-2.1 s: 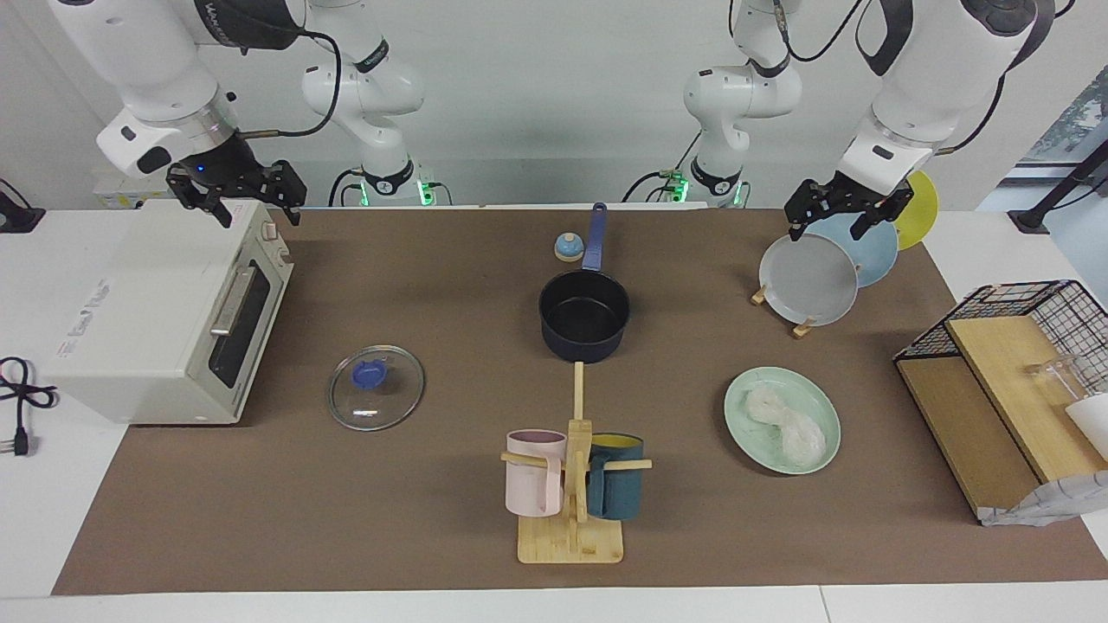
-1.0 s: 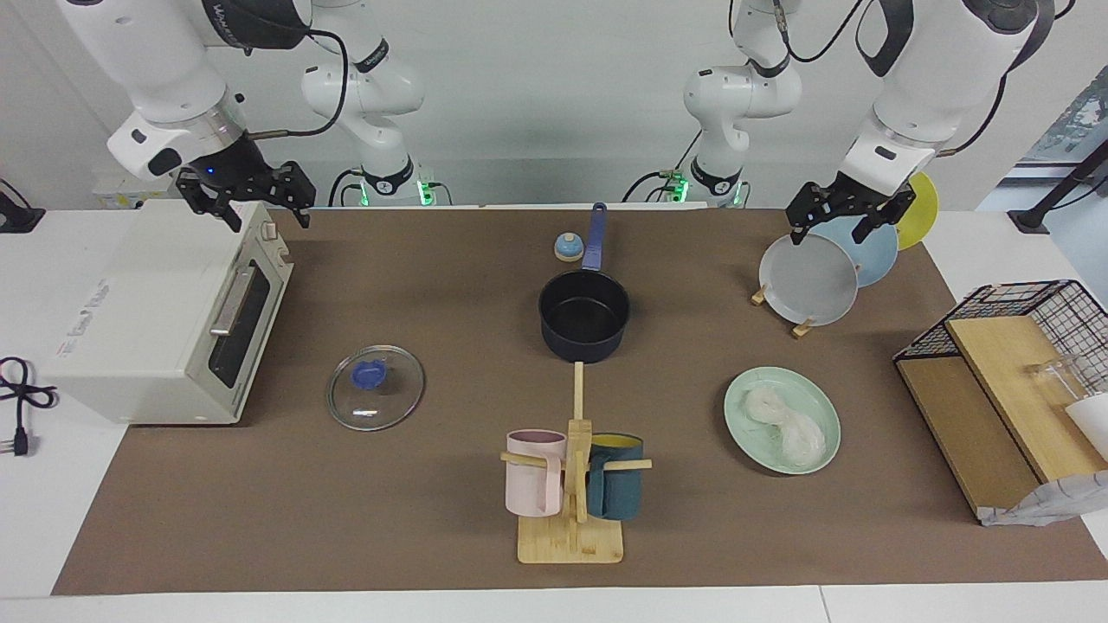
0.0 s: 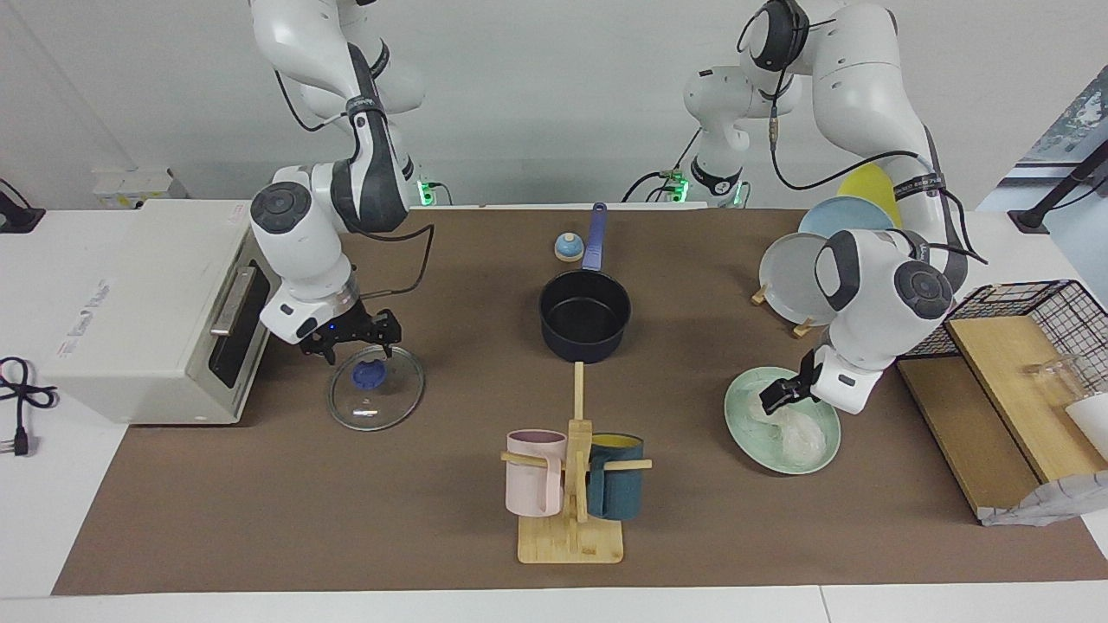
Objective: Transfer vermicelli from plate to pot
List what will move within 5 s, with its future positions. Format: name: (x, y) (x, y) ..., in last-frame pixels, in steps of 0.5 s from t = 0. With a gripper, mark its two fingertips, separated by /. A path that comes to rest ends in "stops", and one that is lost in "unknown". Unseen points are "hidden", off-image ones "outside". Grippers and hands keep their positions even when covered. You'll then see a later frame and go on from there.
white vermicelli bundle: (784, 424) (784, 424) (786, 425) (789, 425) (773, 382) (692, 290) (591, 277) (583, 305) (584, 314) stops
glass lid with blue knob: (376, 386) (376, 386) (376, 386) (376, 386) (379, 385) (378, 374) (371, 347) (374, 334) (382, 334) (391, 331) (448, 317)
robot's left gripper: (771, 413)/(815, 401) (774, 424)/(815, 410) (777, 425)/(817, 410) (786, 428)/(799, 423) (784, 394)/(796, 391) (698, 275)/(711, 273) (579, 277)/(591, 275) (581, 305)/(592, 303) (581, 324)/(592, 322) (582, 297)/(620, 292) (709, 252)/(762, 248)
robot's right gripper: (335, 361)/(387, 354) (341, 372)/(391, 366) (347, 376)/(396, 370) (353, 377)/(392, 372) (356, 378)/(390, 373) (357, 369)/(392, 363) (347, 327)/(385, 320) (351, 322)/(389, 314) (359, 321)/(396, 313) (364, 320)/(402, 312) (427, 304)/(465, 298)

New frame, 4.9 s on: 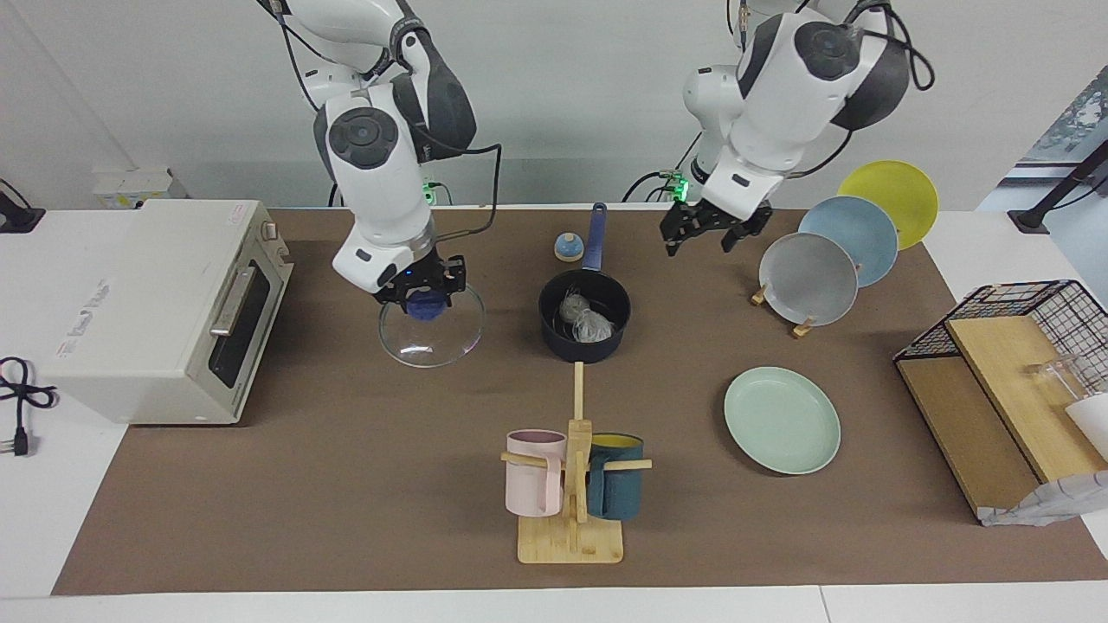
glass lid with blue knob: (431, 322) (515, 301) (579, 296) (593, 308) stops
robot's left gripper: (678, 253)/(729, 249) (769, 257)/(823, 255) (772, 253)/(828, 250) (777, 242)/(834, 240) (775, 235)/(832, 233) stops
robot's right gripper: (411, 308)/(448, 303) (502, 286)/(538, 283) (564, 279)/(598, 278) (578, 294)/(610, 294) (571, 291)/(603, 292) (570, 291)/(602, 293) (568, 292)/(600, 294) (570, 291)/(603, 292) (570, 291)/(603, 292) (559, 294)/(607, 296) (470, 315)/(524, 321)

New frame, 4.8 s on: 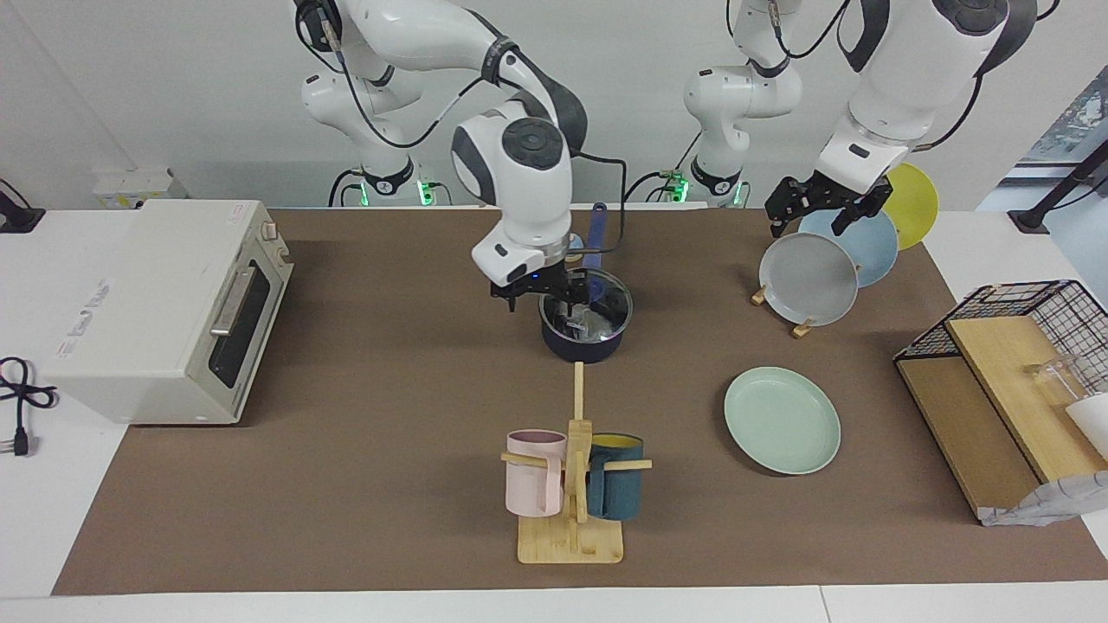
robot's right gripper: (516, 308)/(568, 313) (391, 289)/(449, 297) (302, 247)/(364, 253) (263, 246)/(325, 250) (235, 231)/(297, 234) stops

